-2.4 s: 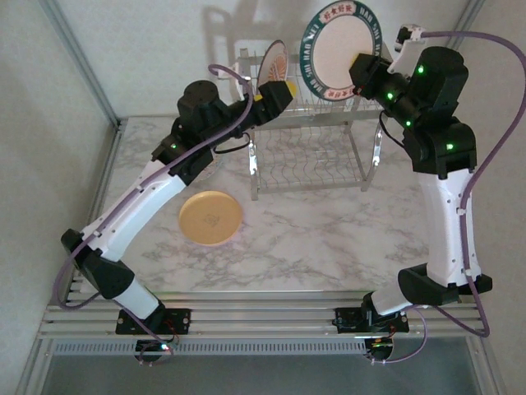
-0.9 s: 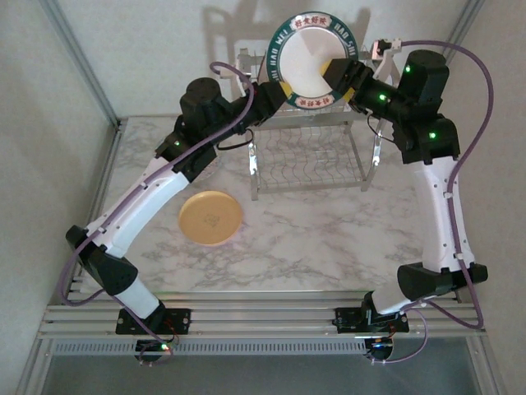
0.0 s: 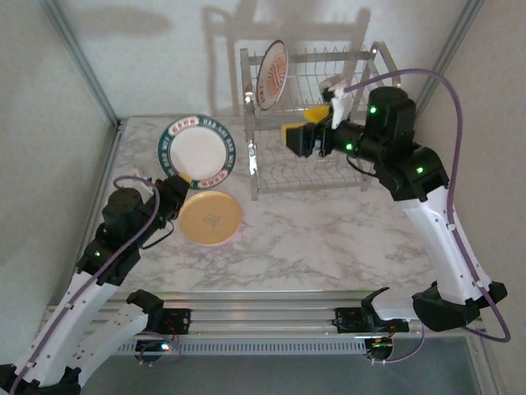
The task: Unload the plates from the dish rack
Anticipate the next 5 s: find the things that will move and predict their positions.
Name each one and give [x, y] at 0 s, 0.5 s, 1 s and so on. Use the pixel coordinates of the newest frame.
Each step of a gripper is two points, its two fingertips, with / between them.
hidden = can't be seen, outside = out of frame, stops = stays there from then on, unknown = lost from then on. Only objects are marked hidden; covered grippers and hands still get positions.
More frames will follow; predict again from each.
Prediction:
white plate with green rim: [196, 152] [203, 204] [207, 217] [210, 218] stops
robot's left gripper: [188, 178]/[188, 177] [195, 227]/[195, 226] [199, 235]/[199, 234] [202, 236]/[202, 234] [203, 234]/[204, 232] [200, 234]/[206, 220] [198, 232]/[205, 218] [198, 235]/[206, 221] [196, 237]/[207, 221] [187, 223]/[198, 206] [171, 138]/[176, 120]
robot's right gripper: [283, 129]/[304, 115] [267, 171]/[286, 148] [266, 173]/[284, 150] [265, 173]/[284, 150] [263, 173]/[282, 150] [262, 172]/[281, 150] [265, 158]/[289, 138] [265, 155]/[290, 136] [265, 155]/[290, 135] [273, 143]/[301, 127] [303, 64]/[332, 68]

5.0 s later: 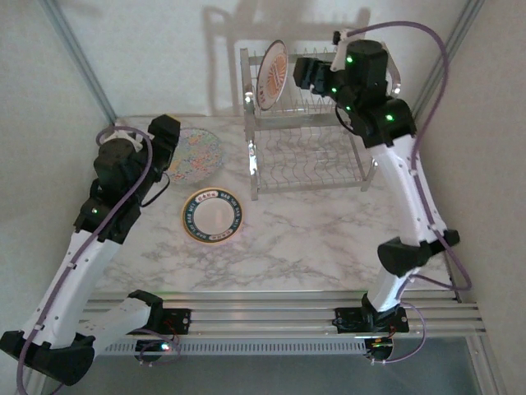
white plate with orange sunburst: [272, 75] [272, 75] [272, 75] [271, 71] [269, 69] [309, 64] [325, 67] [315, 71] [307, 77] [305, 79] [279, 89]
robot's left gripper: [171, 137]/[176, 119] [171, 122]/[177, 105] [164, 111]/[168, 95] [162, 109]/[166, 94] [160, 104]/[163, 90] [222, 93]/[229, 79] [283, 103]/[293, 94] [288, 104]/[296, 97] [290, 101]/[295, 96] [289, 94]/[290, 93] [262, 109]/[263, 108]
robot's right gripper: [302, 64]/[331, 68] [280, 64]/[303, 68] [273, 77]/[284, 78] [278, 73]/[283, 73] [282, 69]/[285, 69] [325, 60]/[328, 60] [335, 75]/[337, 76] [327, 77]/[328, 79] [319, 83]/[320, 85] [312, 82]/[318, 89] [322, 89]/[338, 95]

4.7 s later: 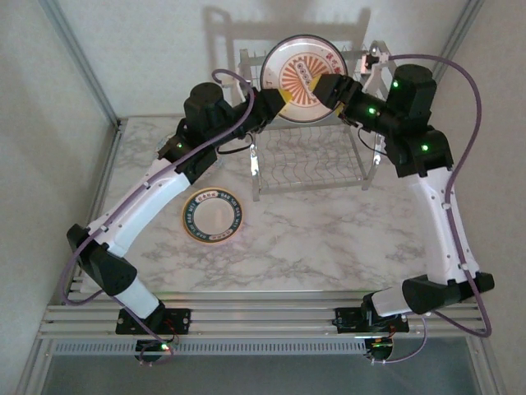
white plate with orange sunburst: [304, 79] [248, 117] [204, 183] [206, 216] [208, 216] stops
robot's left gripper: [289, 98]/[289, 97] [227, 128]/[227, 128] [195, 208]/[195, 207] [200, 234]/[200, 233] [202, 230]/[202, 229] [202, 230]/[203, 229] [206, 230]/[206, 229] [206, 228]/[210, 218] [203, 229]/[211, 217] [200, 234]/[210, 219] [197, 234]/[209, 218]
robot's right gripper: [312, 85]/[324, 95] [316, 101]/[335, 101] [292, 167]/[312, 153] [283, 182]/[303, 168] [280, 184]/[299, 170] [279, 183]/[298, 170] [278, 183]/[298, 170] [278, 182]/[297, 169] stops

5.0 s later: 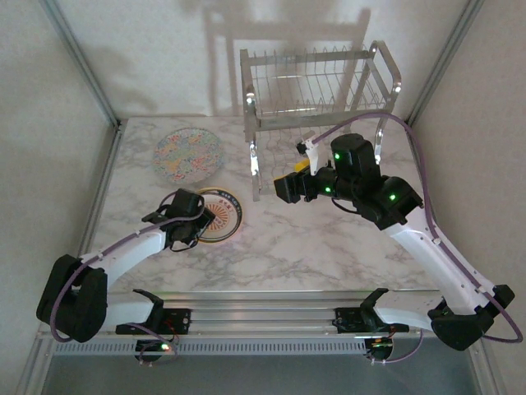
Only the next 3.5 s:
robot's left gripper: [197, 234]/[209, 218] [194, 235]/[206, 219] [191, 233]/[204, 216] [155, 202]/[171, 175] [119, 225]/[144, 203] [122, 215]/[148, 199] [125, 199]/[152, 186] [131, 195]/[159, 184]
robot's right gripper: [274, 181]/[294, 169] [273, 181]/[293, 168] [273, 180]/[293, 168] [343, 185]/[377, 191] [351, 215]/[382, 216] [347, 189]/[375, 191] stops

